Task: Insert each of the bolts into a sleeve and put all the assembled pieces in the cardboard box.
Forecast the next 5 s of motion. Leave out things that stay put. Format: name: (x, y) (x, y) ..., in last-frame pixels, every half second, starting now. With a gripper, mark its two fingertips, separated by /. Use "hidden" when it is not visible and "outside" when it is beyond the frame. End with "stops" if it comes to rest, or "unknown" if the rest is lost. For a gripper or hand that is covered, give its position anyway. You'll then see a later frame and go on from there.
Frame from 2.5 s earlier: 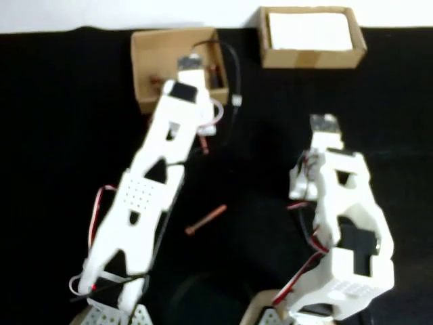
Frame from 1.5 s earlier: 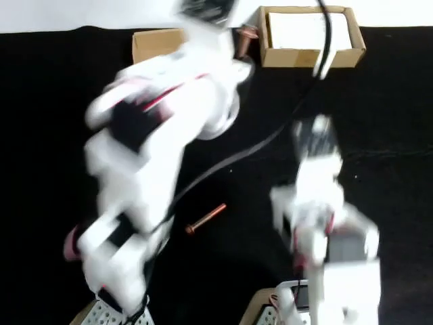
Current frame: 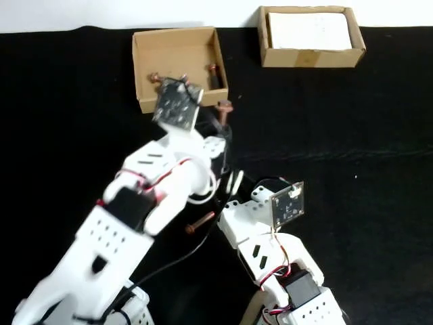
copper bolt: (222, 123) (222, 122) (223, 121) (223, 126) (232, 130) (228, 134) (227, 147) (227, 160) (226, 165) (218, 152) (217, 120)
black sleeve: (219, 165) (219, 165) (219, 165) (219, 165) hidden hidden hidden (226, 167) (225, 169) (218, 156) (216, 125)
left gripper: (216, 129)/(227, 131) (216, 128)/(227, 130) (216, 127)/(227, 129) (217, 131)/(228, 133) (226, 136)/(236, 138) (222, 139)/(232, 142) (221, 150)/(232, 154) (218, 158)/(234, 165) (209, 155)/(230, 167) (181, 153)/(203, 166) (147, 165)/(169, 173)
right gripper: (214, 168)/(225, 163) (214, 168)/(225, 163) (214, 168)/(225, 163) (214, 168)/(225, 163) (213, 169)/(225, 164) (213, 169)/(225, 164) (215, 169)/(227, 164) (220, 170)/(232, 165) (219, 172)/(231, 167) (213, 160)/(225, 154) (210, 128)/(223, 124)

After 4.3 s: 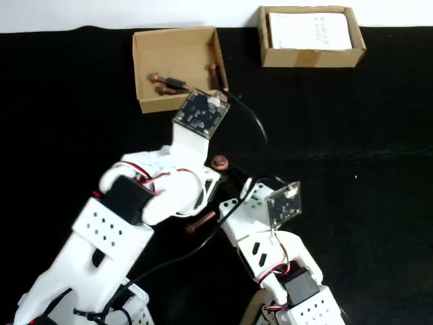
copper bolt: (219, 165) (217, 133) (216, 101) (214, 69) (201, 67) (193, 66) (195, 69) stops
black sleeve: (219, 169) (217, 137) (215, 106) (212, 75) (199, 70) (193, 69) (196, 72) stops
black sleeve: hidden hidden hidden (143, 158) (143, 158) (143, 158) hidden hidden hidden (144, 140) hidden
left gripper: (194, 149)/(216, 163) (161, 160)/(183, 170) (127, 172)/(149, 177) (94, 183)/(115, 184) (97, 187)/(117, 189) (94, 191)/(112, 191) (81, 193)/(98, 188) (70, 194)/(87, 186) stops
right gripper: (214, 172)/(226, 167) (211, 141)/(224, 136) (209, 110)/(221, 105) (206, 79)/(219, 74) (194, 74)/(206, 69) (178, 85)/(191, 79) (159, 119)/(173, 110) (143, 146)/(159, 135) (155, 146)/(171, 137) (165, 145)/(182, 138) (150, 145)/(165, 135)

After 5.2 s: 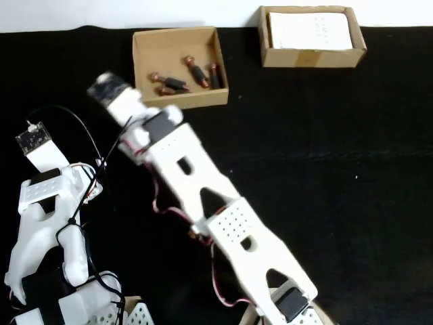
copper bolt: (208, 222) (208, 222) (208, 222) (208, 222) (208, 222) (208, 222) (208, 222) (208, 222) (207, 221) hidden (216, 145)
left gripper: (70, 194)/(87, 186) (70, 194)/(87, 186) (70, 194)/(87, 186) (70, 194)/(87, 186) (70, 194)/(87, 186) (110, 188)/(129, 188) (173, 200)/(188, 213) (195, 211)/(208, 225) (198, 220)/(206, 228) (193, 174)/(200, 182) (204, 151)/(208, 159)
right gripper: (137, 145)/(152, 133) (135, 153)/(148, 141) (150, 146)/(159, 139) (190, 131)/(199, 126) (235, 114)/(246, 111) (291, 139)/(301, 140) (297, 192)/(308, 192) (298, 213)/(308, 217) stops

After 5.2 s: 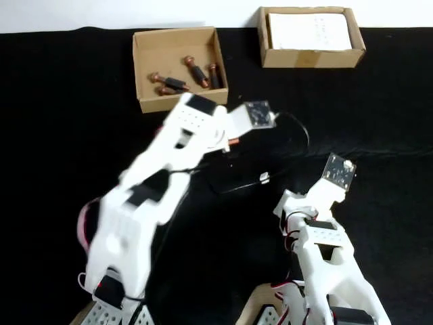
copper bolt: (216, 145) (214, 161) (214, 161) (214, 161) (214, 161) (213, 154) (212, 150) hidden hidden hidden (196, 158)
left gripper: (208, 142)/(212, 150) (206, 158)/(210, 167) (198, 136)/(216, 140) (201, 146)/(220, 137) (210, 158)/(226, 148) (205, 159)/(218, 147) (199, 147)/(214, 136) (197, 144)/(212, 136) (195, 147)/(210, 145) (193, 150)/(208, 153) (192, 150)/(203, 153)

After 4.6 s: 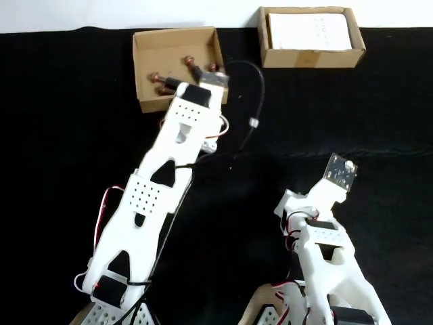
copper bolt: hidden (196, 158) hidden hidden (162, 108) (201, 127) (229, 110) (237, 99) (239, 98) stops
black sleeve: hidden hidden hidden hidden (287, 148) (222, 156) (222, 156) hidden hidden hidden hidden
left gripper: (193, 151)/(207, 154) (191, 150)/(202, 152) (202, 155)/(211, 158) (178, 135)/(189, 138) (155, 116)/(167, 118) (194, 131)/(206, 135) (222, 116)/(233, 118) (231, 104)/(242, 107) stops
right gripper: (296, 211)/(306, 216) (296, 211)/(306, 216) (296, 211)/(306, 216) (288, 181)/(300, 182) (280, 150)/(294, 149) (215, 160)/(228, 154) (215, 160)/(228, 154) (214, 159)/(227, 153) (218, 159)/(230, 154) (221, 159)/(234, 154) (225, 159)/(237, 155)

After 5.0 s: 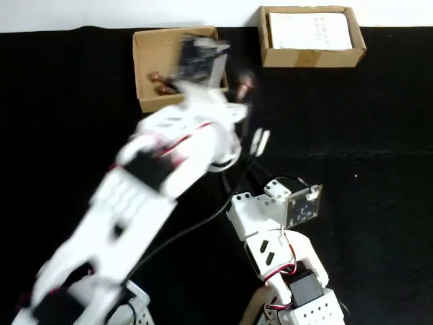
copper bolt: (241, 97) (254, 110) (252, 118) (240, 116) (212, 141) (184, 166) (207, 129) (229, 93) (216, 92) (179, 115) (194, 108)
black sleeve: hidden hidden (237, 179) (239, 177) (248, 183) (256, 189) (260, 182) (263, 175) (257, 158) (244, 134) hidden
left gripper: (234, 104)/(245, 106) (248, 114)/(258, 117) (246, 123)/(256, 125) (234, 121)/(244, 123) (207, 139)/(217, 140) (180, 157)/(189, 158) (201, 126)/(211, 128) (222, 94)/(233, 97) (209, 96)/(221, 99) (173, 120)/(186, 123) (188, 113)/(200, 116)
right gripper: (225, 159)/(237, 155) (227, 167)/(238, 163) (232, 178)/(244, 174) (234, 179)/(245, 176) (243, 184)/(253, 183) (251, 190)/(262, 191) (254, 183)/(265, 184) (258, 175)/(269, 177) (251, 159)/(263, 159) (237, 137)/(250, 134) (229, 141)/(242, 137)

